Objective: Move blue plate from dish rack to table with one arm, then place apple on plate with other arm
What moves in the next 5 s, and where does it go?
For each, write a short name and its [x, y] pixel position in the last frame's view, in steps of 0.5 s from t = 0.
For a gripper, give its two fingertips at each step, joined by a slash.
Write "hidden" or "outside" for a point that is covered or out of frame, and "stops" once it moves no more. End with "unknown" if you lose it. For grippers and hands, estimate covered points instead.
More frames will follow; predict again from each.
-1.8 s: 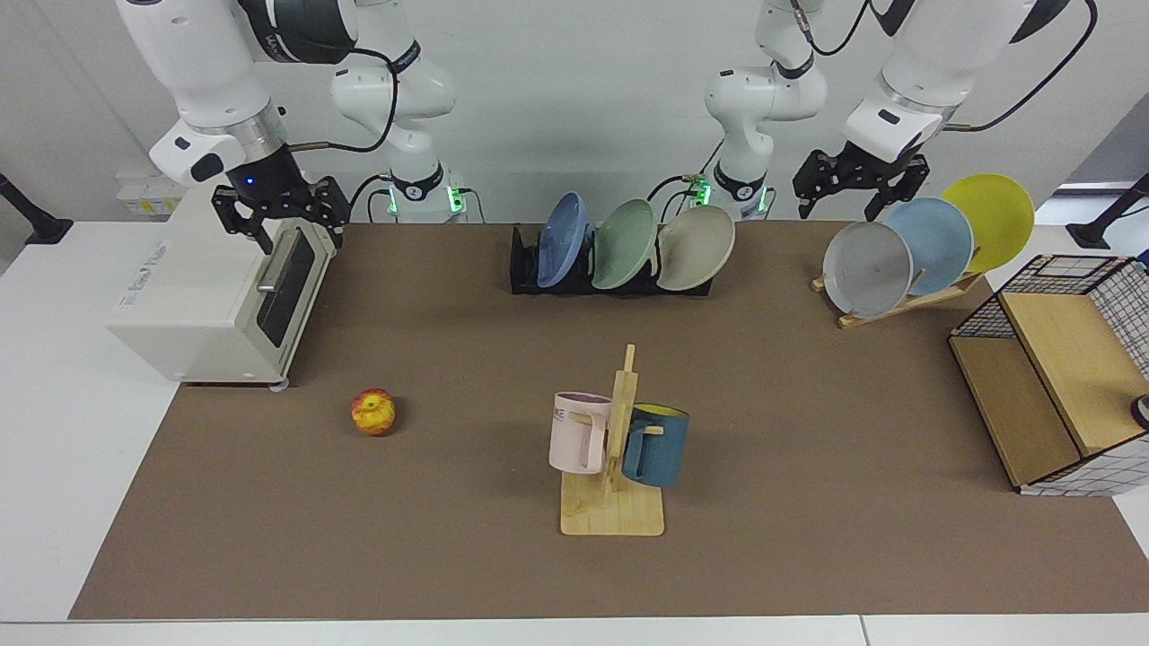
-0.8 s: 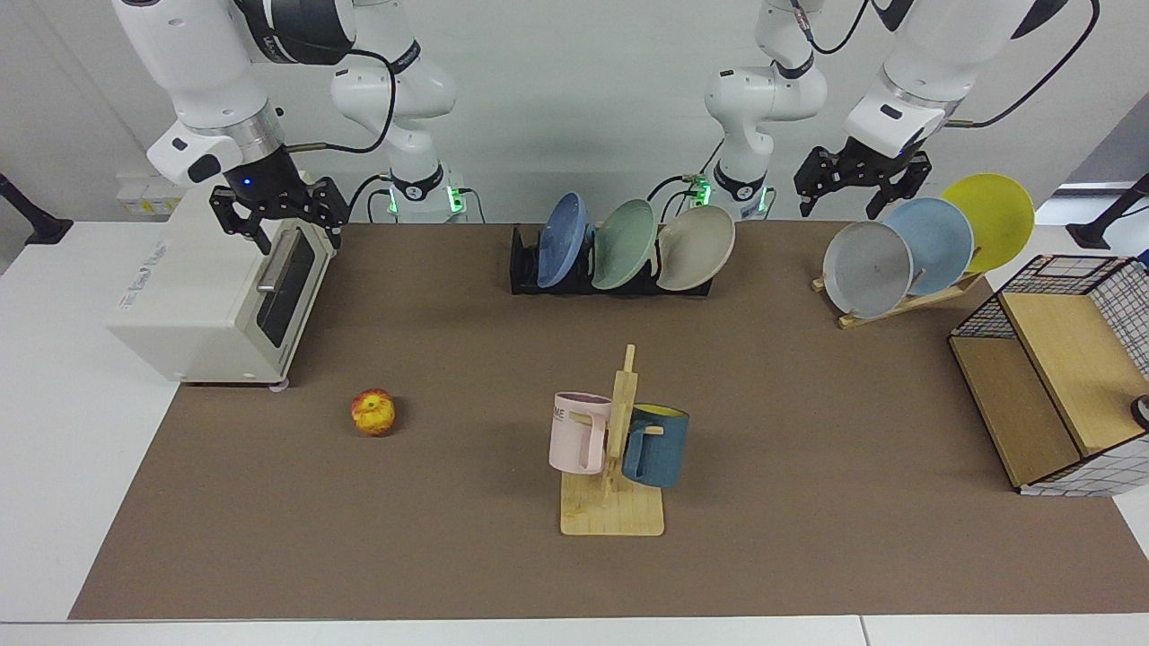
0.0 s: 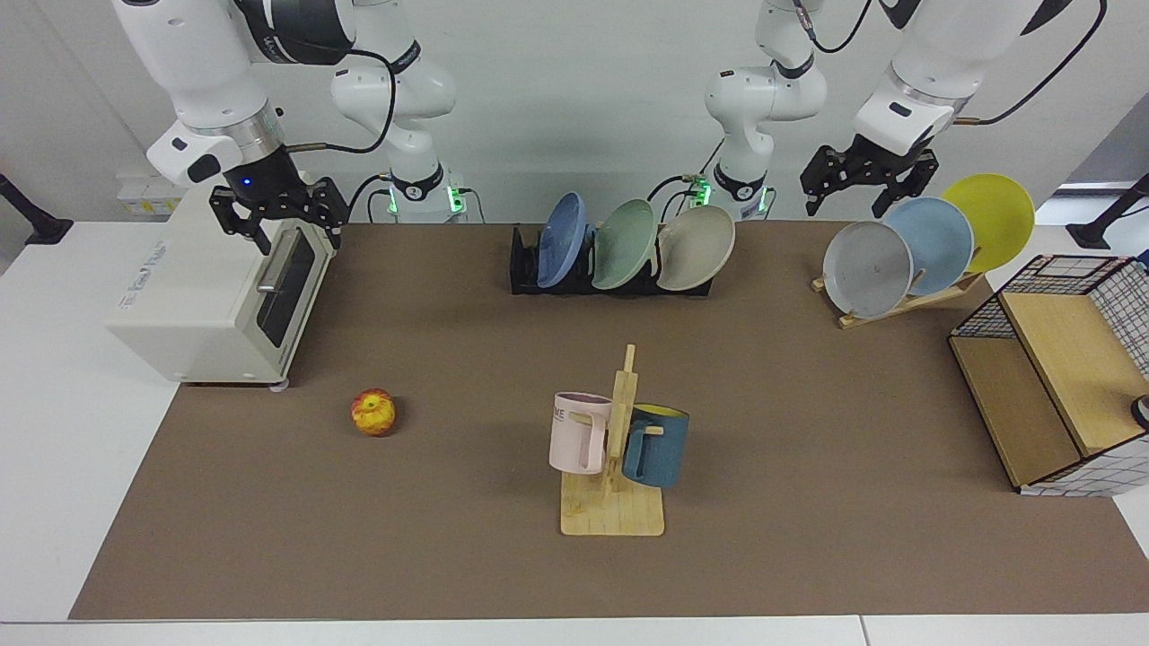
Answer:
blue plate: [562, 239] [562, 239] [562, 239] [562, 239] [562, 239] [562, 239] [560, 242] [554, 241] [556, 236] [570, 237] [613, 280]
robot's left gripper: [811, 213]/[873, 214] [808, 210]/[870, 212] [786, 205]/[846, 210] [705, 206]/[760, 219] [615, 205]/[664, 221] [562, 208]/[607, 223] [544, 215]/[587, 227] [536, 212]/[569, 220] [553, 214]/[561, 216] [581, 210]/[584, 211] [633, 260]/[637, 261]

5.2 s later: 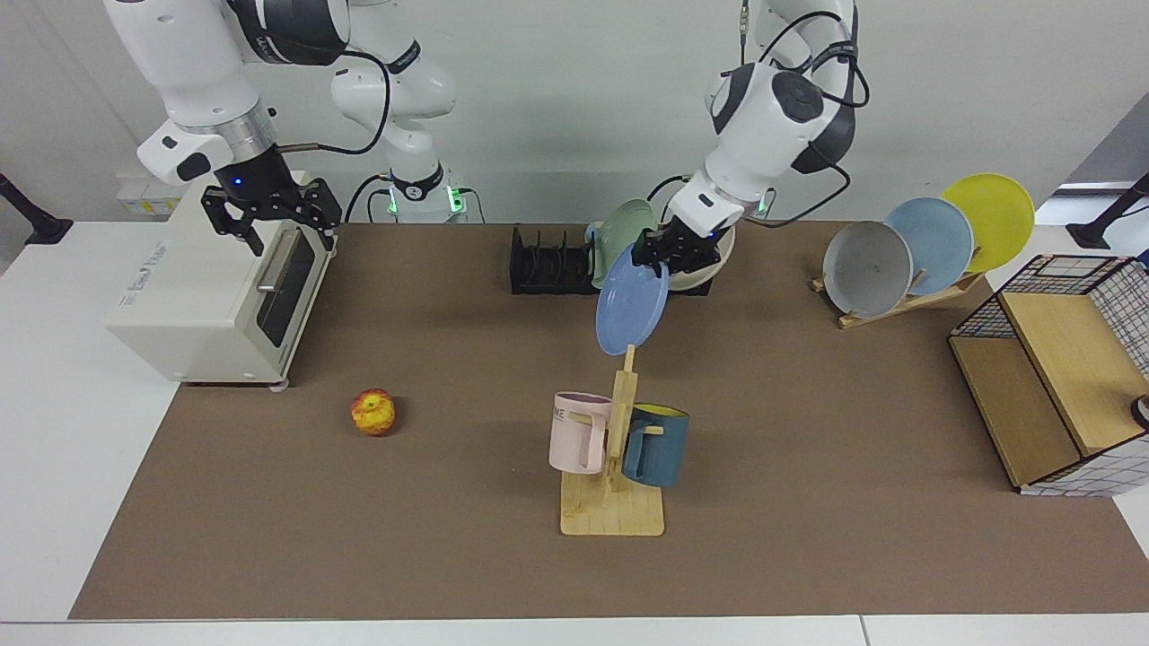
blue plate: [632, 301] [635, 317] [648, 334] [631, 350] [619, 354] [607, 352] [592, 359] stops
red-yellow apple: [373, 413] [373, 413] [373, 413] [373, 413] [373, 413] [373, 414] [373, 417] [386, 390] [473, 350] [566, 330] [591, 339]
robot's left gripper: [652, 281]/[655, 282] [662, 308]/[665, 309] [674, 329]/[676, 330] [660, 347]/[662, 348] [639, 346]/[650, 353] [630, 330]/[647, 340] [628, 335]/[647, 343] [645, 334]/[669, 342] [731, 282]/[761, 287] [785, 246]/[833, 251] [794, 239]/[857, 244]
robot's right gripper: [264, 253]/[329, 249] [262, 256]/[328, 251] [319, 331]/[376, 325] [347, 381]/[402, 370] [352, 415]/[404, 401] [348, 427]/[399, 412] [356, 431]/[393, 419] [367, 407]/[408, 396] [458, 358]/[498, 350] [552, 337]/[589, 330] [577, 357]/[610, 351]

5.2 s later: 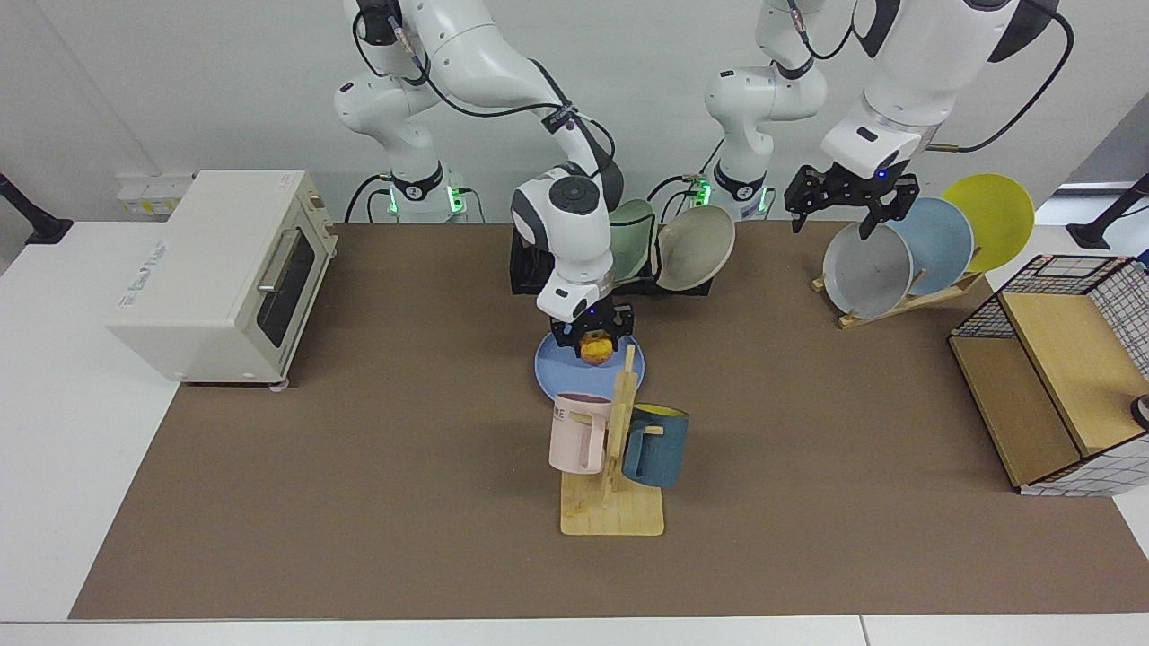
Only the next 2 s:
robot's right gripper: [579, 355]/[613, 350] [568, 356]/[611, 349] [503, 353]/[558, 350] [368, 298]/[428, 291] [294, 273]/[358, 267]

